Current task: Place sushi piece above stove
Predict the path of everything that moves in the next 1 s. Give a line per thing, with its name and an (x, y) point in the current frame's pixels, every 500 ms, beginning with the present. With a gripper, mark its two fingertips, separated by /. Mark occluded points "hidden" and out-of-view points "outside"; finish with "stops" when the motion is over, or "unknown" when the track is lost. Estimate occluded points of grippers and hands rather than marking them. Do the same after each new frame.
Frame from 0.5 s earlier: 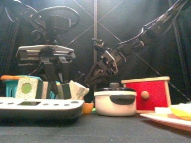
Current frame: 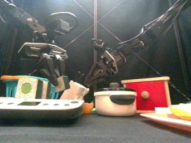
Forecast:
sushi roll piece: (62, 84) (59, 96) hidden
left gripper: (56, 86)/(63, 83) (53, 97)/(59, 95) (51, 105)/(57, 103)

